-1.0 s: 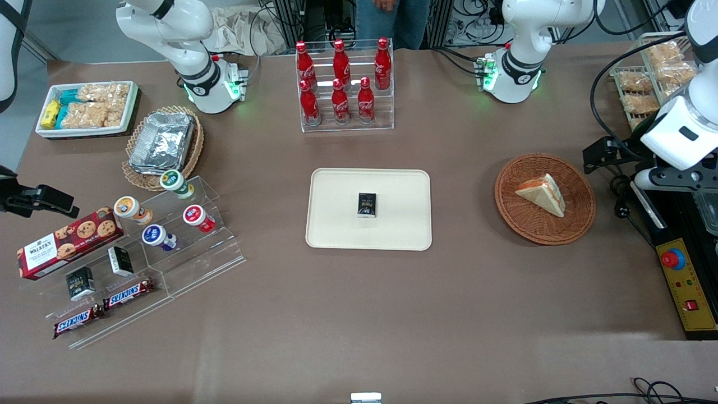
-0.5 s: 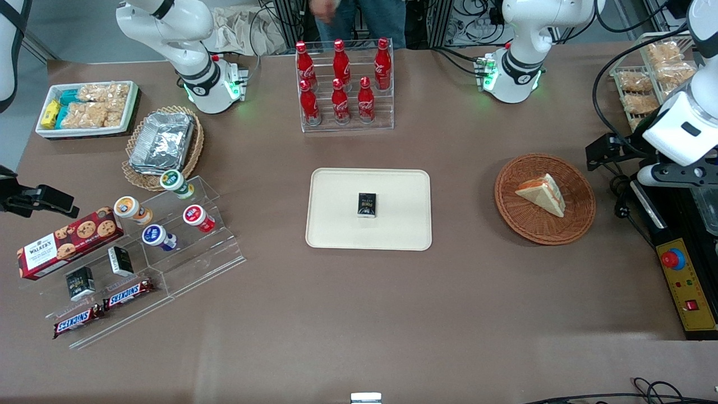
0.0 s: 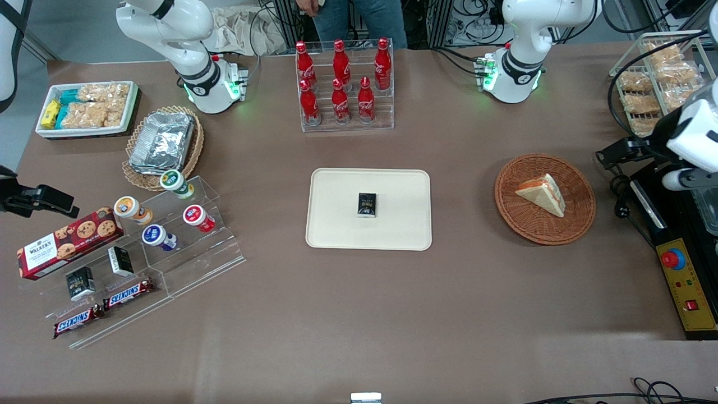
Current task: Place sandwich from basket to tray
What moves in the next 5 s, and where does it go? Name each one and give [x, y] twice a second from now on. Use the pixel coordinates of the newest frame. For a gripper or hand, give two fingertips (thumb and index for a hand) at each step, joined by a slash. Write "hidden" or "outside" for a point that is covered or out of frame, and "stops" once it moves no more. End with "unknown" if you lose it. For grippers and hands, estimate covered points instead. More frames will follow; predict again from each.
triangular sandwich: [543, 194] [543, 194] [543, 194] [543, 194] [543, 194] [543, 194] [544, 195] [551, 194] [555, 176] [504, 174] [457, 174]
human hand: [316, 9]/[313, 17] [343, 14]/[337, 23] [368, 12]/[362, 20] [394, 9]/[387, 16] [346, 14]/[340, 23] [318, 14]/[315, 23] [371, 12]/[366, 20] [399, 9]/[393, 17] [368, 12]/[362, 20] [346, 23]/[340, 31] [334, 32]/[328, 41]
gripper: [605, 165]/[651, 161] [628, 162]/[663, 141] [606, 151]/[628, 125] [577, 166]/[594, 137] [550, 188]/[565, 162] [539, 188]/[553, 164] [534, 195]/[547, 172] [544, 193]/[550, 184] [557, 161]/[563, 156] [529, 149]/[537, 148] [451, 147]/[460, 148]

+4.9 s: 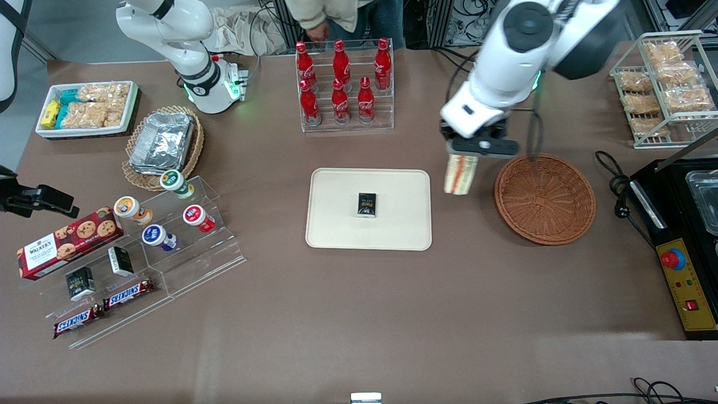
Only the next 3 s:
triangular sandwich: [460, 173] [437, 178] [428, 200] [422, 204] stops
human hand: [326, 33]/[321, 42] [384, 29]/[376, 36] [415, 12]/[422, 17] [367, 20]/[365, 27] [315, 31]/[310, 41] [307, 30]/[302, 39] [340, 32]/[332, 41]
gripper: [459, 147]/[467, 148] [434, 154]/[442, 154] [424, 179]/[431, 179] [416, 190]/[423, 190] [410, 192]/[429, 191] [414, 190]/[447, 186] [473, 178]/[514, 173]

